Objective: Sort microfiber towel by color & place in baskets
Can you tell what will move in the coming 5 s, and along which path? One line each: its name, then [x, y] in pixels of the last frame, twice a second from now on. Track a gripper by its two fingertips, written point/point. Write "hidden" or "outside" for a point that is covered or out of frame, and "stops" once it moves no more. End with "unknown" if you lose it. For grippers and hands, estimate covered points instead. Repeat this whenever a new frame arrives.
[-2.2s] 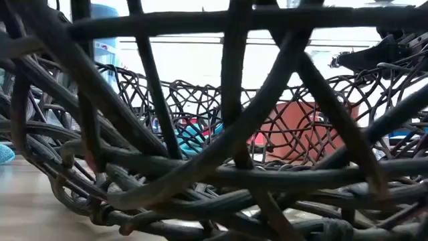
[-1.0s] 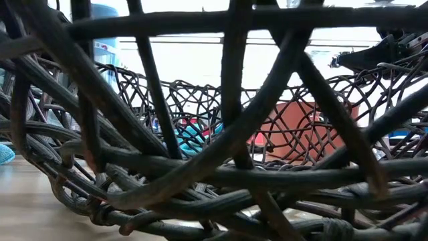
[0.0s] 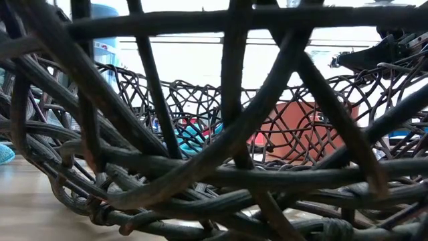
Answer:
blue microfiber towel: [197, 139] [197, 139] [197, 139] [197, 139] [197, 139] [197, 139] [196, 115] [212, 55] [249, 3] hidden [174, 55]
left gripper: outside outside [187, 98]/[197, 92] [185, 124]/[197, 119] [190, 136]/[199, 132] [198, 136]/[202, 134] [199, 87]/[203, 86] outside outside outside outside

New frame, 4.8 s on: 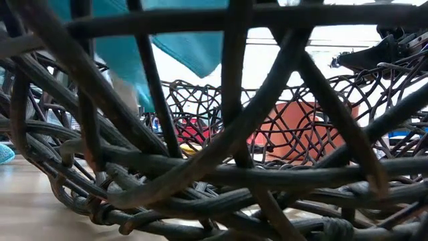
blue microfiber towel: [144, 37] [219, 81] [250, 108] [257, 117] stops
blue microfiber towel: [5, 154] [5, 154] [5, 154] [5, 154] [5, 154] [5, 154] [7, 151] [21, 136] [37, 127] [32, 146] [30, 157]

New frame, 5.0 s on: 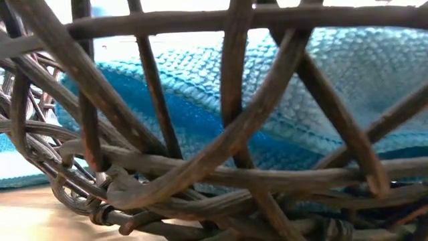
blue microfiber towel: [257, 117] [257, 117] [257, 117] [257, 117] [257, 117] [257, 117] [250, 123] [244, 129] stops
blue microfiber towel: [30, 157] [30, 157] [30, 157] [130, 106] [231, 54] [331, 2] [299, 29] [272, 51] [261, 54] stops
right gripper: [332, 64]/[338, 59] [332, 64]/[338, 59] [332, 64]/[338, 59] [332, 64]/[338, 59] [332, 64]/[338, 59] [332, 64]/[338, 59] [332, 64]/[338, 59] [332, 64]/[338, 59] [332, 64]/[338, 59] [330, 60]/[344, 58] [321, 46]/[365, 54]

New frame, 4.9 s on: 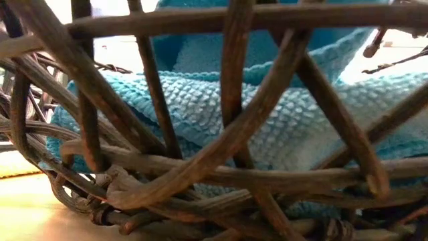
blue microfiber towel: [244, 131] [244, 131] [244, 131] [244, 131] [243, 131] [237, 131] [235, 131] [235, 133] [235, 136] stops
blue microfiber towel: [261, 54] [261, 54] [261, 54] [261, 54] [260, 54] [253, 51] [251, 51] [250, 55] [249, 60] [253, 63] [257, 62]
blue microfiber towel: hidden hidden hidden hidden hidden hidden [388, 47] [347, 50] [295, 54] [254, 60] [254, 64]
right gripper: [321, 44]/[367, 54] [321, 57]/[358, 55] [324, 94]/[354, 94] [324, 119]/[346, 119] [327, 136]/[336, 136] [362, 94]/[368, 94] outside outside outside outside outside

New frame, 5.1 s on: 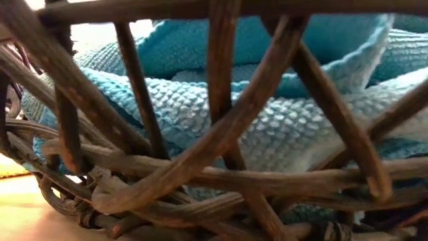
yellow microfiber towel: [16, 164] [16, 164] [16, 164] [16, 164] [15, 166] [13, 147] hidden hidden hidden hidden hidden

